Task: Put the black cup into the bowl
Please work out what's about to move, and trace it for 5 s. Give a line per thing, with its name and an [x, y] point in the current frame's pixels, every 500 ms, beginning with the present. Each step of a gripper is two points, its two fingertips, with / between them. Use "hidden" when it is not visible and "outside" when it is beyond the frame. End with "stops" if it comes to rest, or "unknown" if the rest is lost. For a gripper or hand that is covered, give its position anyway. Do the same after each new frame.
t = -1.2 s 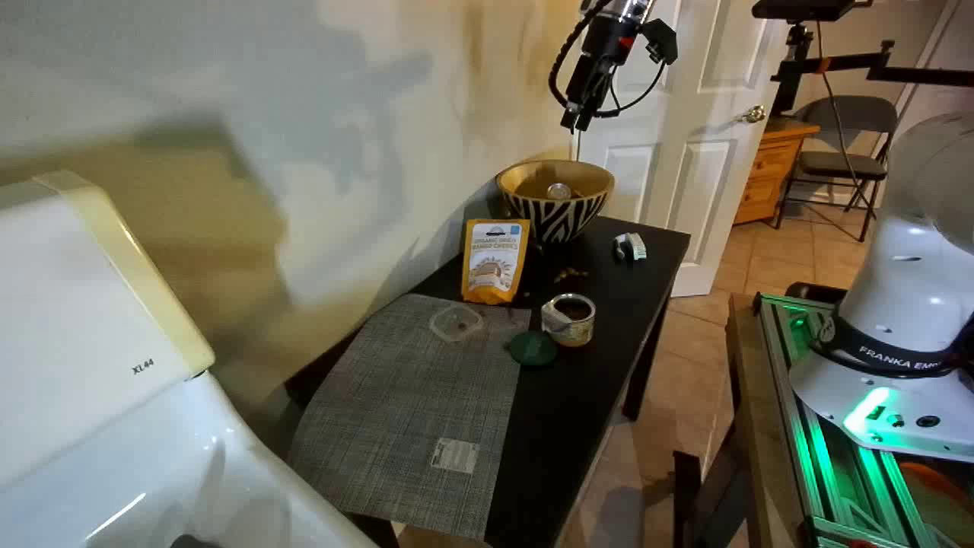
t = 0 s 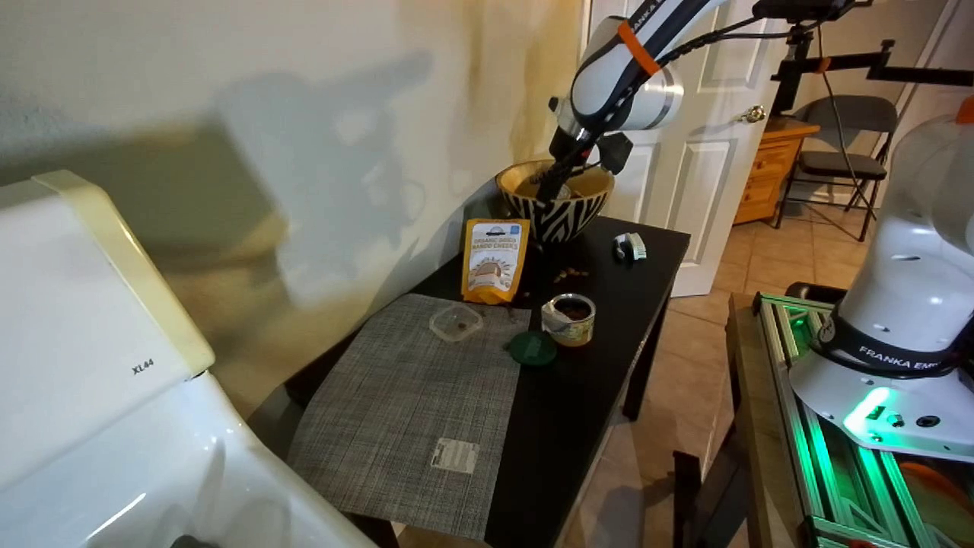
black cup: hidden hidden hidden hidden hidden [498, 254] [496, 253] [493, 251] [492, 234] [511, 161] [537, 131]
gripper: [550, 199]/[538, 216] [537, 223]/[521, 243] [538, 222]/[524, 242] [547, 218]/[537, 238] [544, 224]/[533, 246] [530, 238]/[520, 257] [531, 247]/[522, 262] [528, 255]/[524, 260] [519, 237]/[515, 241] [538, 166]/[533, 169] [564, 130]/[557, 132]

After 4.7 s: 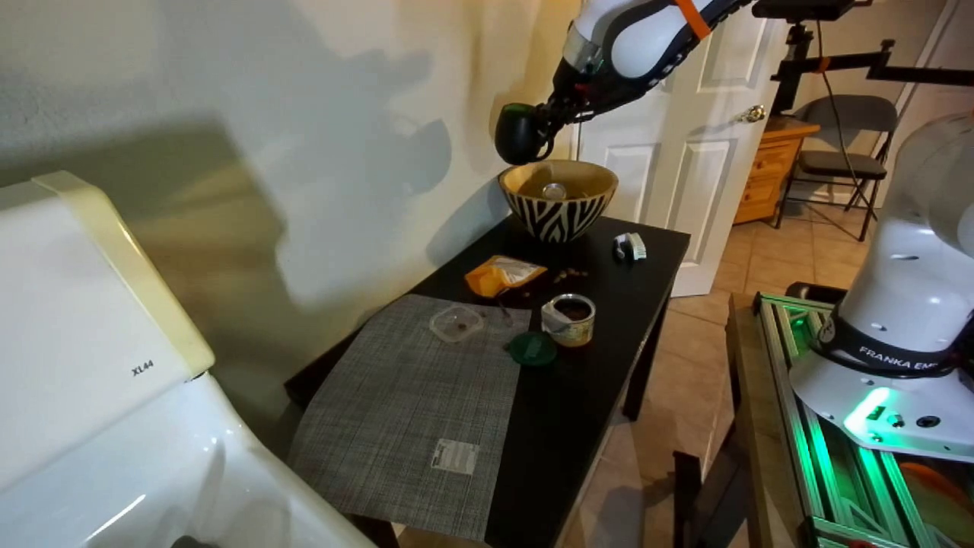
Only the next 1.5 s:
black cup: [521, 134] [545, 130] [541, 149] [536, 171]
gripper: [547, 141]/[540, 144] [566, 136]/[559, 136] [553, 155]/[546, 156] [554, 178]/[547, 180]

